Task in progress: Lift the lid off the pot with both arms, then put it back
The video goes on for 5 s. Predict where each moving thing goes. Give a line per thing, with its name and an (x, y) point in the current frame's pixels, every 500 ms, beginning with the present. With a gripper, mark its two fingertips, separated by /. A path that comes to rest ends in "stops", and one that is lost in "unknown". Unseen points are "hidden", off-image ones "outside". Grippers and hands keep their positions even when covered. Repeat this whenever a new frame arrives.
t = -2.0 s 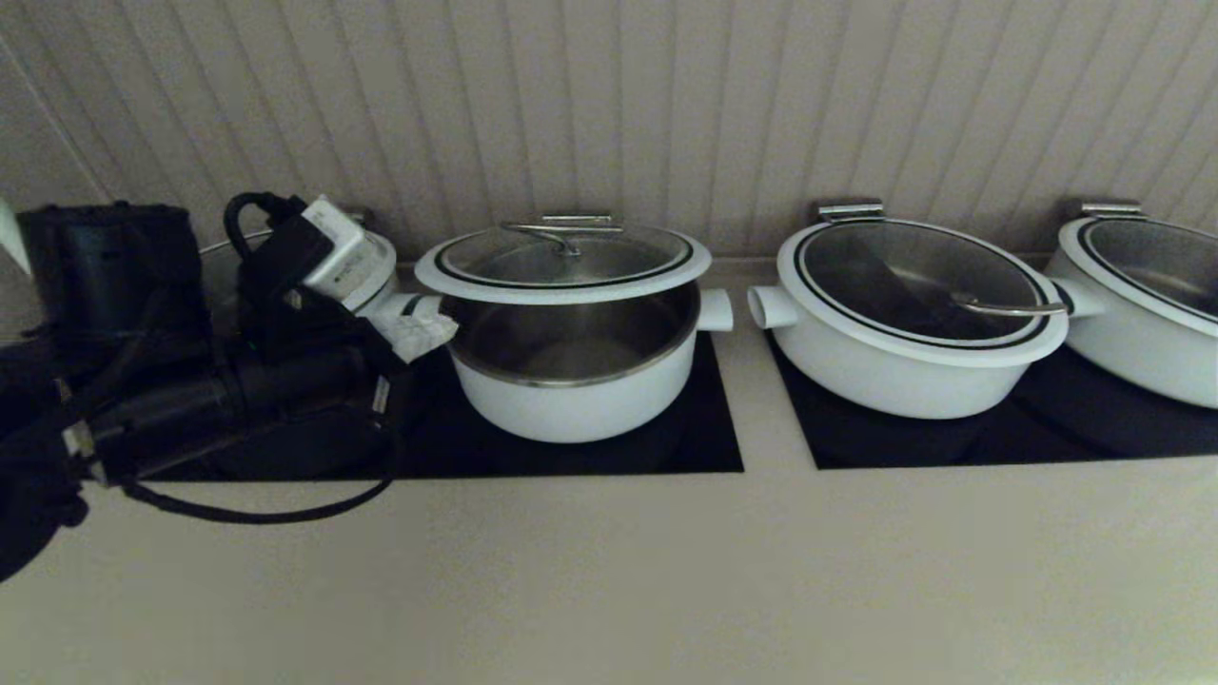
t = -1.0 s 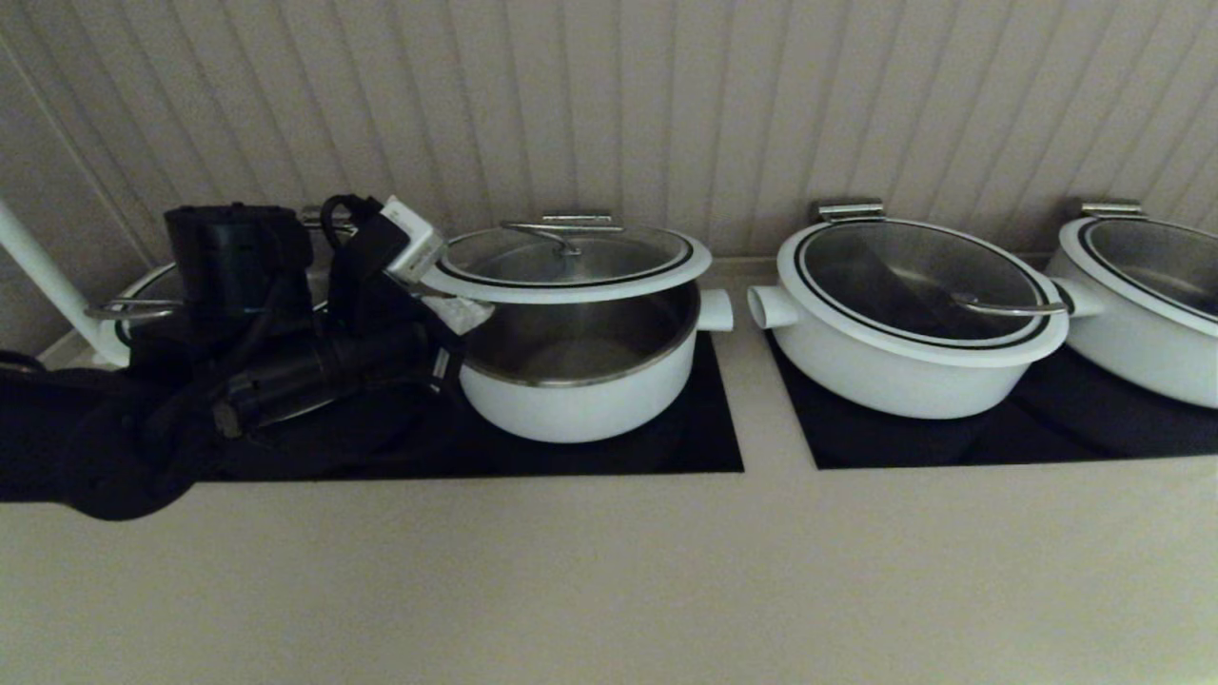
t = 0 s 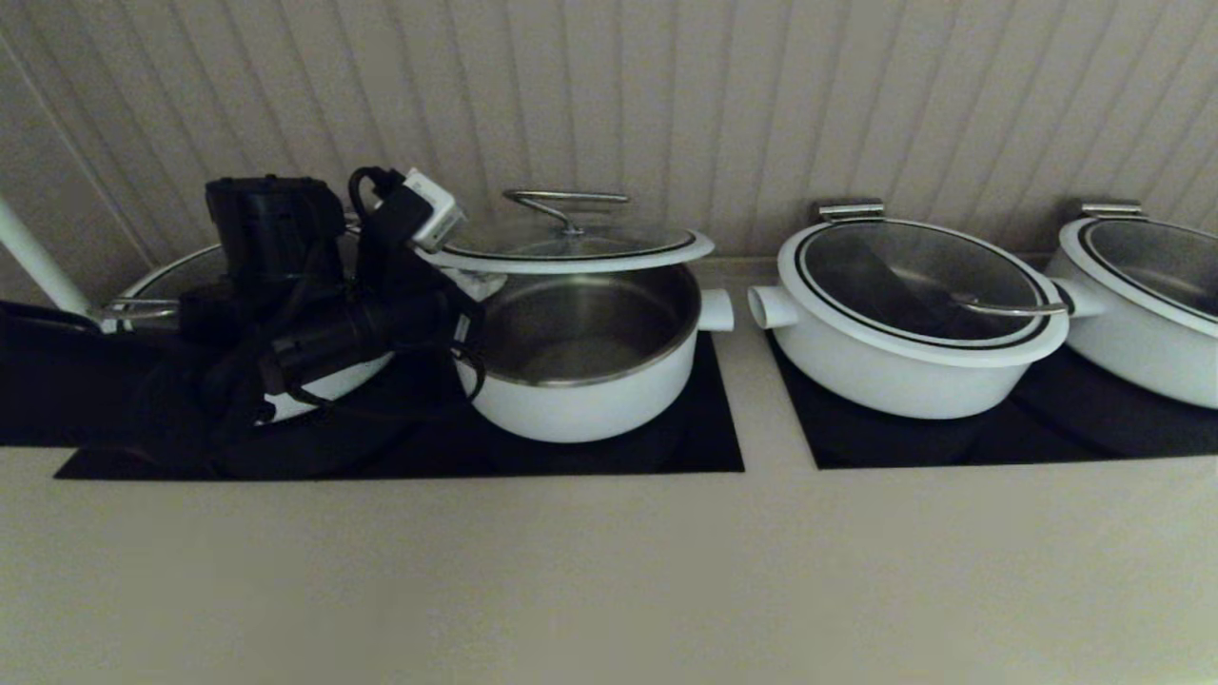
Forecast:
glass pot lid with white rim: (563, 242) (563, 216) (565, 194) (565, 169) (567, 142) (567, 129) (566, 118) (566, 110) stops
robot's left gripper: (501, 271)/(503, 273) (499, 223)/(501, 225) (500, 188)/(503, 189) (502, 149)/(504, 151) (504, 110)/(507, 112) (503, 83)/(506, 85) (502, 62)/(505, 64) (505, 45)/(508, 47) (505, 20)/(508, 22) (505, 19)/(508, 21) (509, 52)/(512, 54)

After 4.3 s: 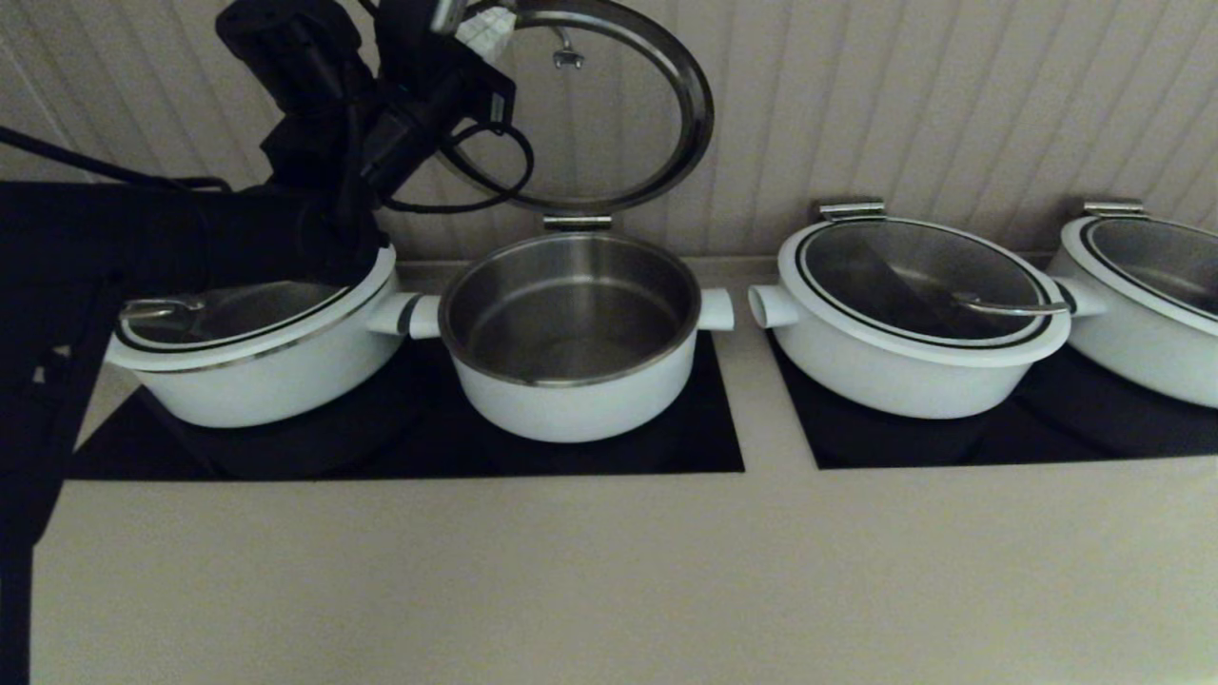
glass pot lid with white rim: (567, 101) (566, 103) (566, 105) (565, 107) (565, 107) (565, 107) (565, 107) (567, 108) (567, 112) (567, 117) (568, 125)
robot's left gripper: (504, 15)/(507, 17) (507, 31)/(510, 33) (508, 98)/(511, 100) (483, 105)/(486, 107) (442, 15)/(445, 17) (425, 20)/(428, 22) (419, 18)/(422, 20) (426, 26)/(430, 28) (442, 35)/(444, 37) (446, 46)/(449, 48) (448, 80)/(451, 82)

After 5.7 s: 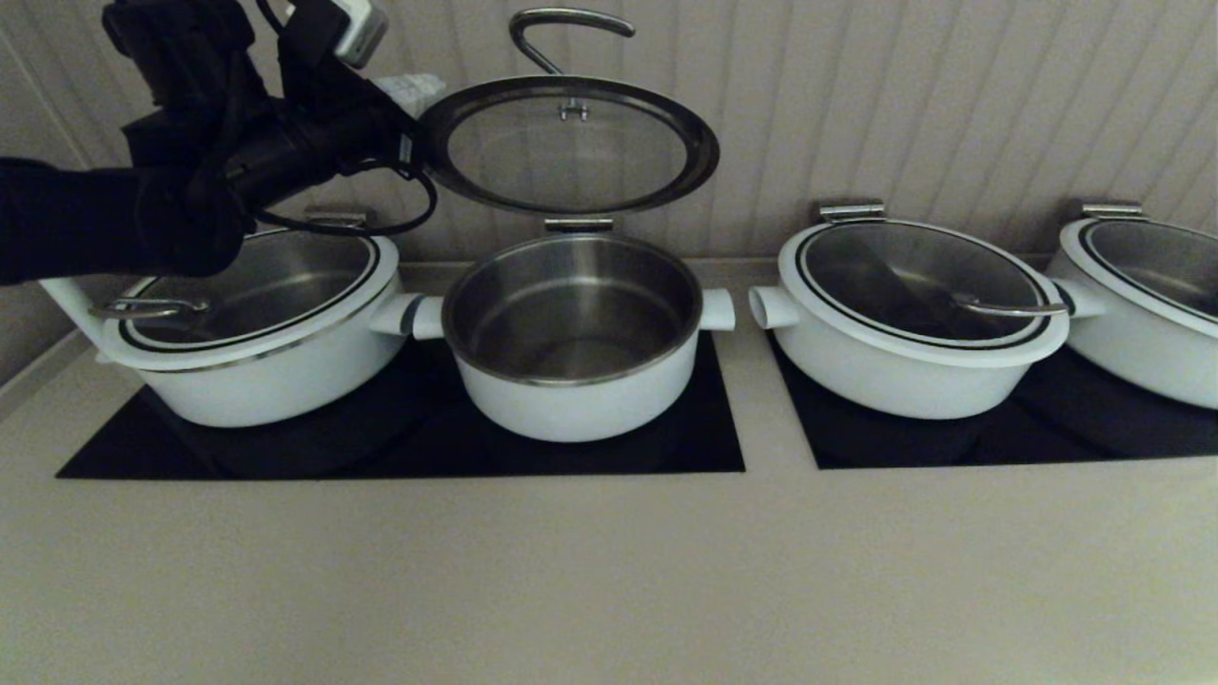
glass pot lid with white rim: (569, 141) (568, 157) (566, 172) (565, 187) (565, 202) (565, 216) (566, 235) (566, 259) (567, 281) (569, 295) (571, 304)
robot's left gripper: (452, 94)/(455, 96) (456, 121)/(458, 123) (450, 146)/(452, 148) (445, 147)/(447, 149) (446, 157)/(449, 159) (454, 190)/(456, 192) (459, 229)/(461, 231) (464, 264)/(466, 266) (471, 289)/(473, 290) (479, 319)/(481, 321) (481, 340)/(484, 341)

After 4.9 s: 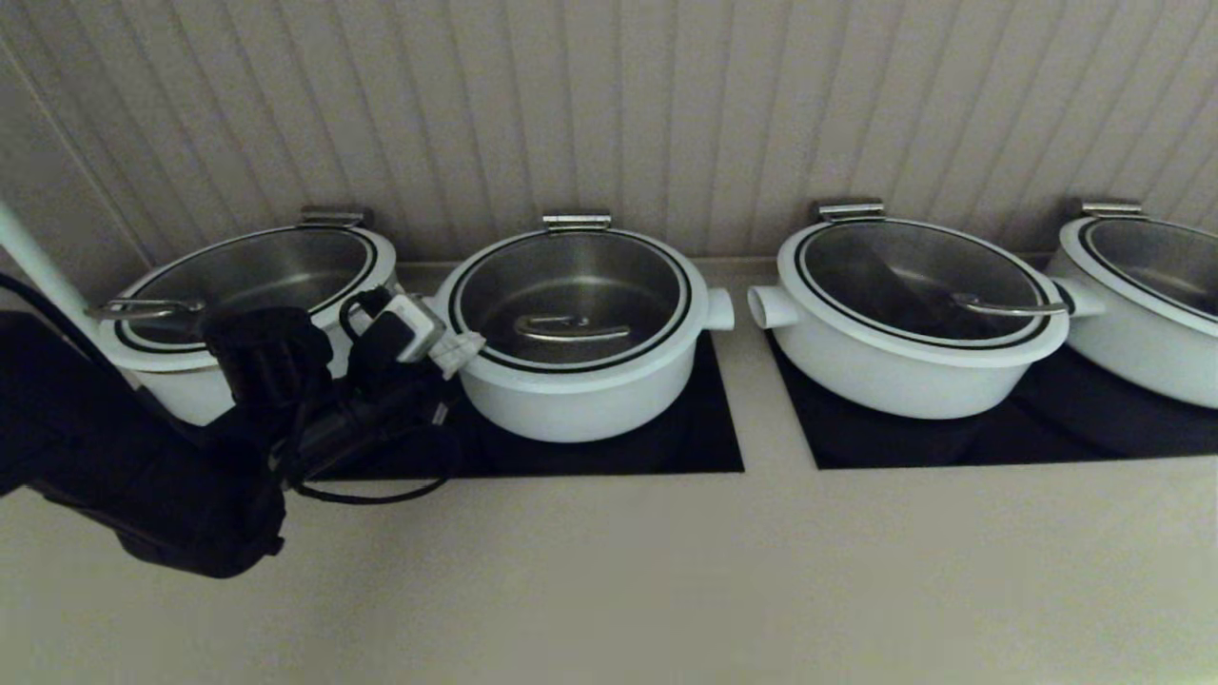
robot's left gripper: (481, 337)/(483, 339) (481, 341)/(484, 343) (472, 326)/(475, 327) (440, 310)/(443, 311) (367, 304)/(370, 305) (229, 326)/(233, 328) (142, 461)/(147, 462) (80, 625)/(85, 625) outside stops

